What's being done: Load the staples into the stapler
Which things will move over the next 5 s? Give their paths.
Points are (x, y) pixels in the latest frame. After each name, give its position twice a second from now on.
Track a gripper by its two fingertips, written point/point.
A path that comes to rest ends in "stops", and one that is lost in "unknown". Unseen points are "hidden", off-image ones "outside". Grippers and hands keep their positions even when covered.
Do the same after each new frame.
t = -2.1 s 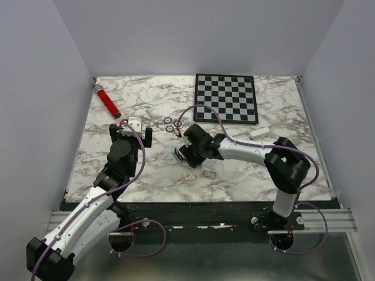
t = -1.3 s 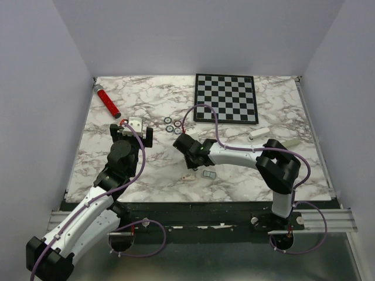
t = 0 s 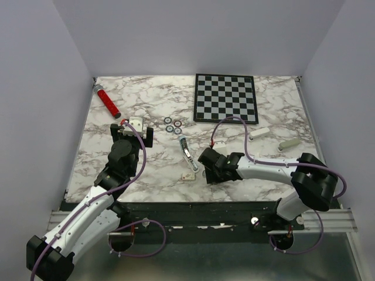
robot's right gripper: (210, 179)/(223, 177) (213, 174)/(226, 171) (212, 168)/(221, 165) (210, 165)/(213, 163) (209, 167)/(211, 165) (209, 167)/(211, 165) (209, 167)/(211, 165) (210, 167)/(211, 166) (210, 163)/(211, 163) (198, 153)/(199, 152) (188, 153)/(190, 152)

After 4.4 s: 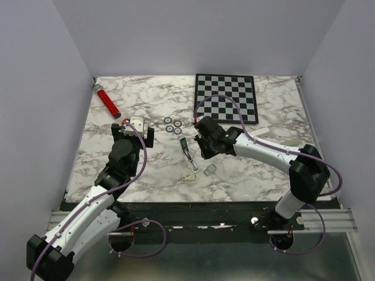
robot's left gripper: (126, 124)/(148, 127) (125, 125)/(147, 126) (123, 127)/(145, 125) (123, 127)/(145, 125) (123, 127)/(145, 125) (123, 127)/(145, 125) (123, 127)/(145, 125) (123, 127)/(145, 125) (123, 126)/(145, 125) (141, 126)/(161, 127) (160, 127)/(177, 127)
robot's right gripper: (203, 155)/(204, 155) (190, 153)/(191, 152) (189, 157)/(190, 157) (190, 158)/(191, 158) (190, 159)/(191, 159) (189, 162)/(194, 159) (189, 156)/(195, 153) (189, 158)/(195, 155) (193, 161)/(199, 158) (196, 165)/(204, 160) (191, 167)/(198, 162)

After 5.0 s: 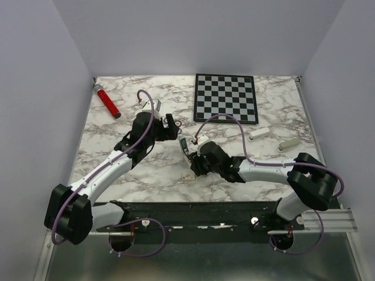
robot's left gripper: (160, 127)/(178, 128) (168, 134)/(183, 134) (175, 134)/(186, 136) (177, 137)/(183, 139) (182, 138)/(186, 140) (186, 148)/(190, 149) (189, 156)/(194, 157) (160, 140)/(172, 139) (143, 135)/(162, 136) (128, 133)/(149, 133) (127, 133)/(148, 132)
robot's right gripper: (191, 167)/(198, 162) (192, 168)/(196, 165) (194, 167)/(196, 166) (194, 167)/(196, 166) (194, 167)/(196, 166) (194, 167)/(196, 165) (194, 167)/(196, 165) (194, 167)/(200, 164) (198, 168)/(208, 162) (192, 167)/(205, 160) (193, 168)/(200, 164)

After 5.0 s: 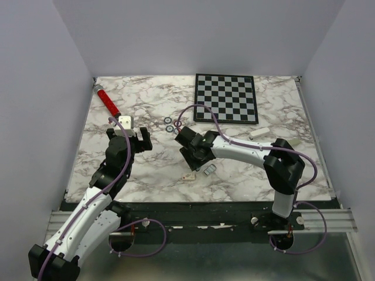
light blue stapler: (192, 160) hidden hidden hidden hidden (191, 133) (191, 133) (191, 133) (191, 133) hidden hidden
white stapler: (259, 133) (259, 133) (259, 133) hidden hidden hidden (258, 134) (253, 135) (247, 136) hidden (187, 159)
robot's left gripper: (127, 133)/(148, 132) (128, 133)/(149, 132) (128, 133)/(149, 132) (129, 133)/(150, 133) (130, 133)/(151, 133) (130, 133)/(150, 133) (129, 132)/(150, 133) (131, 132)/(152, 133) (131, 132)/(152, 133) (135, 131)/(155, 134) (143, 134)/(162, 141)
robot's right gripper: (193, 168)/(201, 164) (195, 170)/(200, 167) (193, 164)/(198, 161) (188, 141)/(193, 138) (192, 140)/(197, 138) (200, 134)/(218, 130) (248, 131)/(265, 138) (253, 133)/(260, 137) (244, 138)/(248, 139) (201, 148)/(203, 145) (188, 164)/(189, 160)

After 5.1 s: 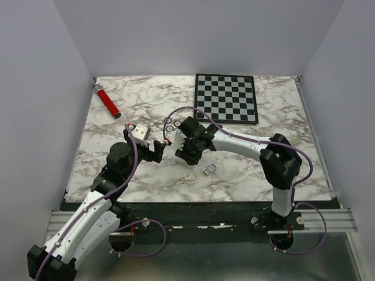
white stapler: (187, 159) (186, 160) (186, 160) (186, 160) (186, 160) (188, 154) (193, 142) (197, 140) (200, 141) (203, 140) (207, 135)
robot's left gripper: (146, 135)/(165, 143) (159, 135)/(174, 149) (186, 140)/(191, 159) (194, 149)/(195, 166) (194, 158)/(193, 166) (193, 152)/(193, 158) (196, 140)/(199, 145) (201, 139)/(204, 144) (204, 141)/(206, 146) (202, 137)/(205, 143) (185, 135)/(190, 139)
robot's right gripper: (188, 164)/(190, 158) (195, 151)/(206, 140) (227, 139)/(245, 135) (229, 141)/(248, 137) (231, 145)/(249, 141) (221, 148)/(238, 144) (206, 143)/(218, 139) (204, 144)/(212, 142) (205, 143)/(210, 142) (209, 139)/(209, 139) (222, 129)/(222, 129)

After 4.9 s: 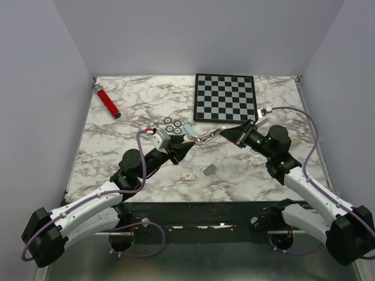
white stapler: (205, 137) (212, 126) (216, 119) (211, 126) (213, 124) (214, 124) (215, 123) (214, 124) (213, 125) stops
robot's left gripper: (189, 135)/(193, 139) (180, 131)/(184, 132) (181, 120)/(190, 122) (199, 112)/(217, 113) (203, 122)/(218, 122) (205, 122)/(214, 122) (187, 126)/(198, 126) (185, 128)/(196, 126) (185, 125)/(197, 124) (186, 124)/(200, 124) (181, 129)/(192, 127)
robot's right gripper: (221, 131)/(221, 131) (224, 125)/(224, 125) (226, 116)/(226, 116) (220, 122)/(220, 122) (219, 122)/(219, 122) (220, 122)/(220, 122) (231, 118)/(231, 118) (234, 120)/(234, 120) (233, 123)/(233, 123) (228, 123)/(228, 123) (228, 125)/(228, 125)

